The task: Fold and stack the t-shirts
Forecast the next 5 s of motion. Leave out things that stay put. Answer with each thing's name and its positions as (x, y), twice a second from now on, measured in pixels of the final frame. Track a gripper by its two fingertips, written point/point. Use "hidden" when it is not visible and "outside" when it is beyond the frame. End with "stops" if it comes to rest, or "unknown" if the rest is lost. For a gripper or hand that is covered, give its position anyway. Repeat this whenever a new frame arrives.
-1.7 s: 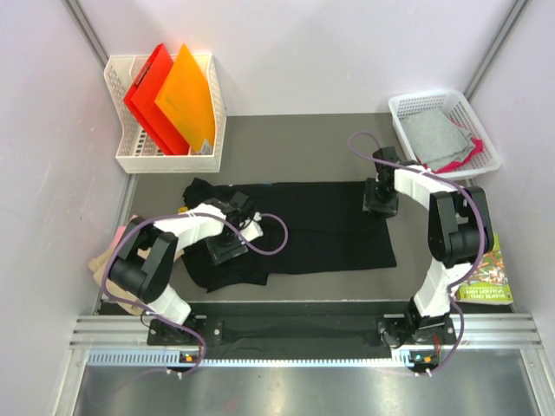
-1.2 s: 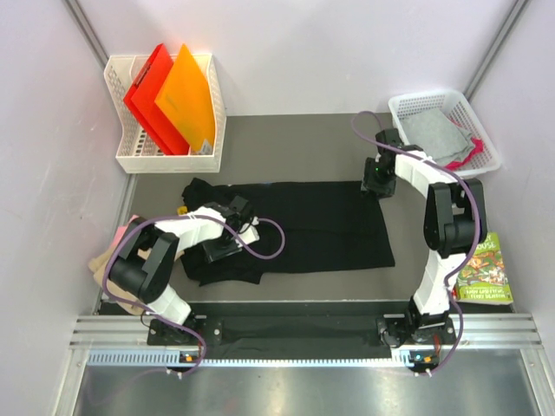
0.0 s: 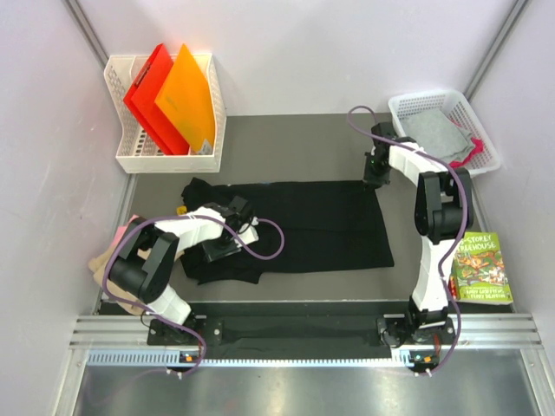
robot's left gripper: (201, 247)/(205, 258) (198, 245)/(202, 257) (195, 244)/(199, 255) (195, 241)/(200, 252) (195, 241)/(200, 253) (193, 242)/(199, 254) (195, 210)/(202, 222) (198, 210)/(205, 221) (183, 202)/(192, 209) (186, 195)/(195, 204) (202, 190)/(212, 199)
robot's right gripper: (368, 189)/(368, 189) (370, 183)/(371, 183) (370, 182)/(382, 185) (367, 179)/(388, 182) (352, 220)/(371, 222) (353, 211)/(372, 213) (355, 215)/(373, 217) stops

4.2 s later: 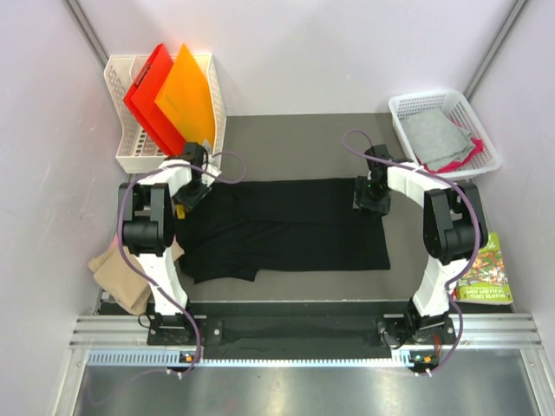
robot's left gripper: (178, 203)/(186, 210) (189, 182)/(199, 191) (208, 204)/(216, 213) (209, 199)/(217, 208) (211, 188)/(220, 196) (191, 215)/(204, 229) (197, 255)/(208, 269) (202, 260)/(211, 275) (207, 266)/(210, 271) (209, 266)/(210, 267) (208, 264)/(209, 265)
robot's right gripper: (359, 214)/(374, 217) (359, 214)/(374, 217) (359, 214)/(374, 216) (360, 207)/(375, 211) (363, 200)/(377, 204) (378, 203)/(395, 207) (380, 238)/(397, 242) (379, 238)/(396, 242) (378, 238)/(395, 241) (385, 243)/(403, 247) (385, 249)/(400, 252)

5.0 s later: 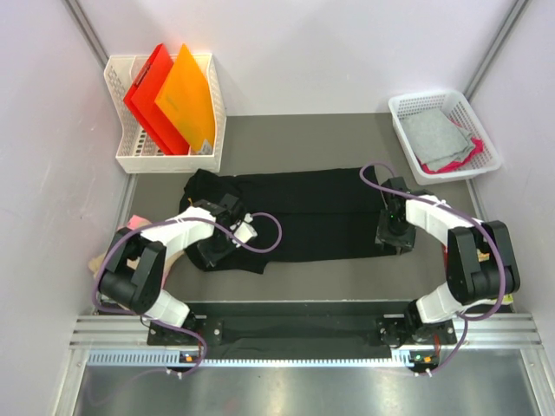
black t-shirt: (283, 218) (284, 218) (285, 218) (283, 230) (280, 232) (281, 224) (280, 221) stops
robot's left gripper: (208, 264)/(209, 265) (208, 263)/(208, 264) (205, 249)/(206, 250) (194, 257)/(194, 258) (193, 257)/(194, 259) (198, 235)/(198, 237) (199, 216)/(200, 217) (200, 215)/(200, 217) (195, 211)/(198, 217) (188, 193)/(199, 217) (195, 202)/(208, 229)
robot's right gripper: (385, 249)/(400, 252) (389, 249)/(389, 249) (391, 248)/(391, 248) (388, 260)/(388, 260) (388, 252)/(388, 252) (383, 226)/(383, 226) (387, 223)/(387, 223) (383, 216)/(383, 216) (382, 197)/(399, 200) (363, 196)/(380, 198) (352, 212)/(361, 213)

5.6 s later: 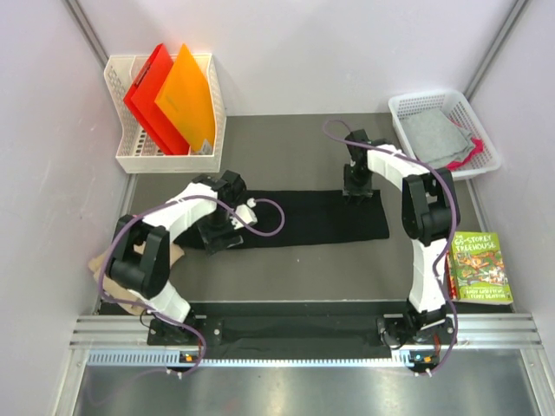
robot's left gripper: (197, 229)/(208, 255) (198, 222)/(211, 244) (188, 217)/(203, 238) (205, 205)/(221, 225) (216, 206)/(231, 224) (208, 210)/(224, 229) (228, 200)/(243, 220) (234, 211)/(251, 228) (241, 191)/(260, 208) (196, 214)/(219, 229) (196, 210)/(218, 226)
robot's right gripper: (349, 202)/(358, 203) (351, 206)/(360, 207) (352, 206)/(360, 207) (354, 206)/(362, 207) (355, 210)/(363, 211) (355, 213)/(363, 214) (355, 213)/(364, 213) (355, 210)/(364, 211) (355, 199)/(366, 200) (339, 199)/(350, 201) (333, 202)/(342, 204)

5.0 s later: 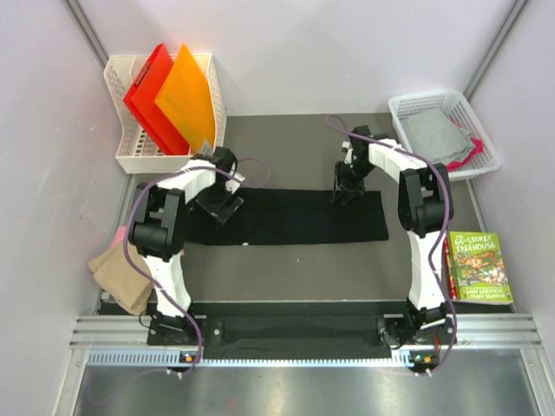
black t-shirt: (280, 217) (280, 217) (280, 217) (280, 217) (280, 217) (284, 216) (304, 216) (290, 215) (285, 215) stops
robot's left gripper: (196, 210)/(218, 226) (196, 209)/(217, 226) (187, 196)/(210, 215) (187, 202)/(209, 220) (186, 203)/(208, 222) (185, 203)/(207, 222) (185, 202)/(206, 222) (181, 201)/(202, 222) stops
robot's right gripper: (334, 202)/(342, 204) (335, 199)/(344, 201) (373, 191)/(385, 194) (376, 213)/(389, 217) (373, 215)/(385, 219) (373, 217)/(374, 217) (409, 213)/(409, 213) (350, 196)/(350, 196) (324, 217)/(324, 217) (300, 214)/(319, 213) (317, 203)/(335, 204)

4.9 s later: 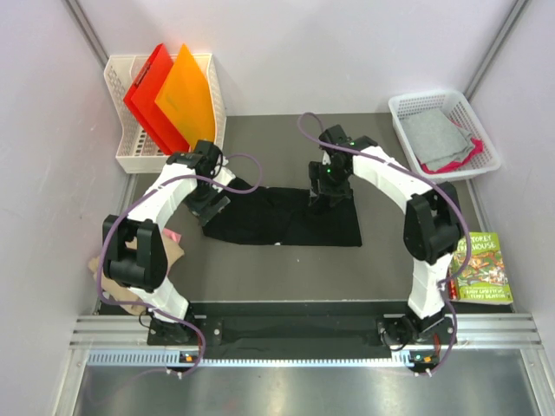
robot's right gripper: (312, 203)/(331, 204) (330, 225)/(347, 226) (309, 227)/(325, 228) (298, 196)/(313, 198) (307, 205)/(320, 206) (310, 184)/(323, 187) (323, 172)/(336, 176) (300, 201)/(311, 205) (286, 198)/(296, 203) (331, 161)/(343, 166) (353, 209)/(366, 214)

